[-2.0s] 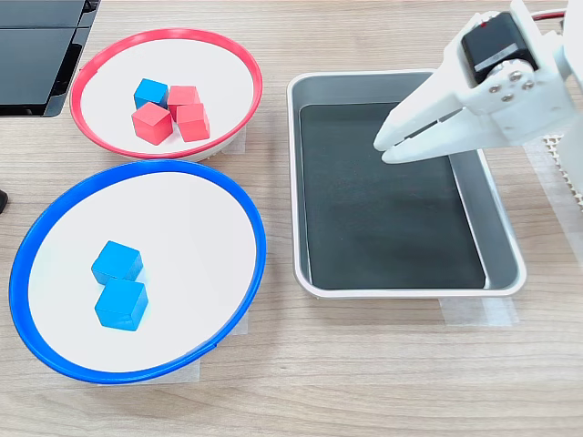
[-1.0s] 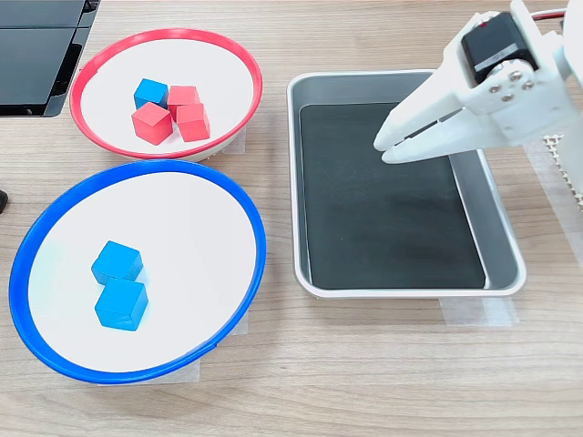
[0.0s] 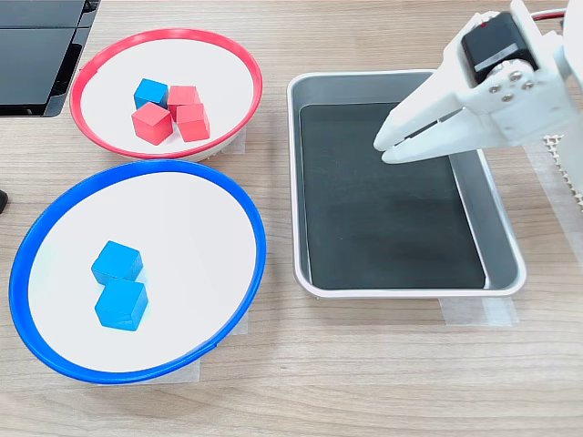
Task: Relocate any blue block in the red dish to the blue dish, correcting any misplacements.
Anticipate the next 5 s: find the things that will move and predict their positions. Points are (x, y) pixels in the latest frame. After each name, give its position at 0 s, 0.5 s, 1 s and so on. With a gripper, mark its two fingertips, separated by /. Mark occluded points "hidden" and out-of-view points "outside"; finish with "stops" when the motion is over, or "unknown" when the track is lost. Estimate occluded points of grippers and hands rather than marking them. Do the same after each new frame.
blue cube: (151, 95) (151, 95) (151, 95) (151, 95) (151, 95) (151, 95) (151, 95) (151, 97) (151, 97) (151, 98) (162, 101)
red cube: (183, 102) (183, 102) (183, 102) (183, 102) (183, 102) (183, 102) (183, 102) (189, 106) (185, 117) (185, 122) (187, 125)
red cube: (193, 122) (193, 122) (193, 122) (193, 122) (193, 122) (193, 122) (193, 122) (192, 126) (187, 132) (181, 135) (177, 137)
gripper: (386, 164)/(386, 164) (386, 164)/(386, 164) (387, 145)/(387, 144) (262, 24)/(262, 23) (179, 2)/(177, 1) (167, 30)/(155, 21) (160, 73)/(146, 64) (168, 93)/(147, 81) (170, 108)/(140, 91) (168, 116)/(138, 99) (180, 125)/(162, 114)

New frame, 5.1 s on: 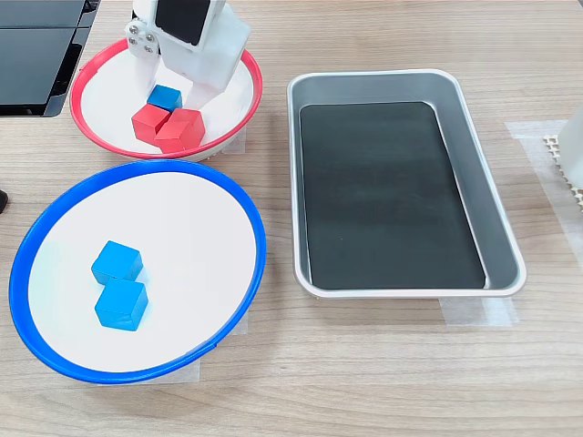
blue cube: (165, 101) (151, 71) (142, 57) (149, 123) (151, 240) (172, 266) stops
gripper: (180, 125)/(165, 116) (172, 119)/(171, 119) (147, 62)/(146, 61) (148, 138)/(146, 137) (164, 265)/(162, 264) (191, 278)/(186, 278) (206, 254)/(174, 253) (143, 96)/(143, 95) (307, 107)/(307, 107) (381, 165)/(381, 165) (382, 165)/(382, 165)

